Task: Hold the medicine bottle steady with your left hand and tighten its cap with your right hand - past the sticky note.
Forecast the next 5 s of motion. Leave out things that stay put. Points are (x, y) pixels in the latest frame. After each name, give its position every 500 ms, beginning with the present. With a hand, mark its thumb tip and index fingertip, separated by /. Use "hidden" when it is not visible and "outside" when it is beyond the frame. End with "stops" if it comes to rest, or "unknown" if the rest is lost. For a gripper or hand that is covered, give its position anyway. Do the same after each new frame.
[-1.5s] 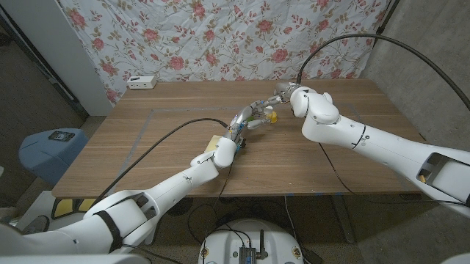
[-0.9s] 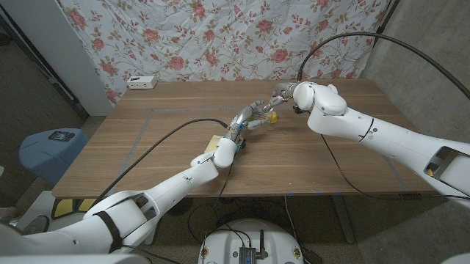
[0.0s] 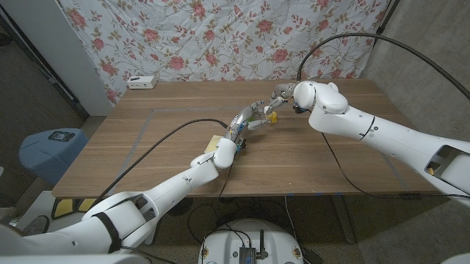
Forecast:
right robot hand: (266, 113)/(268, 106) (266, 113)/(268, 106) (266, 113)/(268, 106) (265, 113)/(268, 106) (264, 111)/(269, 106) (263, 110)/(270, 107) (262, 109)/(271, 108) (262, 108)/(271, 109) stops

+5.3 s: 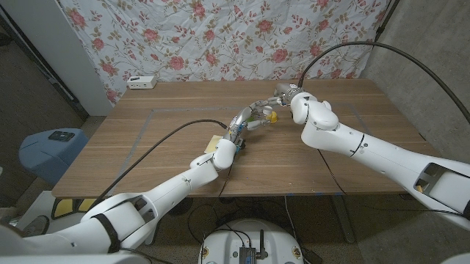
clear medicine bottle with white cap: (266, 117) (265, 117) (264, 117) (262, 116) (261, 115) (259, 117) (258, 118) (258, 120) (259, 122) (260, 125) (260, 127)
left robot hand: (267, 121)/(266, 105) (266, 122)/(264, 105) (264, 121)/(261, 103) (263, 120)/(259, 102) (261, 120)/(257, 100) (261, 121)/(255, 101) (262, 123)/(254, 102) (263, 125)/(254, 104) (264, 127)/(254, 107) (264, 130)/(254, 109) (264, 132)/(254, 111)
right robot hand: (261, 103)/(269, 102) (264, 100)/(270, 97) (268, 97)/(271, 95) (272, 95)/(272, 92) (276, 92)/(272, 90) (280, 92)/(276, 89) (288, 96)/(280, 85) (294, 97)/(288, 82) (296, 97)/(296, 81) (297, 96)/(301, 81) (298, 97)/(304, 81)

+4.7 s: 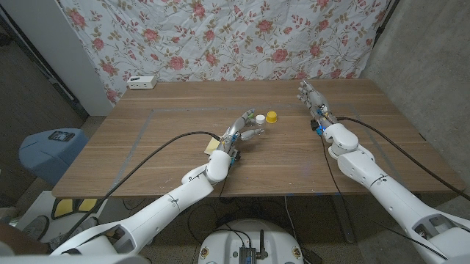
right robot hand: (297, 96)/(303, 81) (298, 98)/(305, 81) (299, 99)/(307, 83) (300, 100)/(308, 84) (301, 101)/(310, 85) (302, 102)/(310, 86) (302, 103)/(311, 87) stops

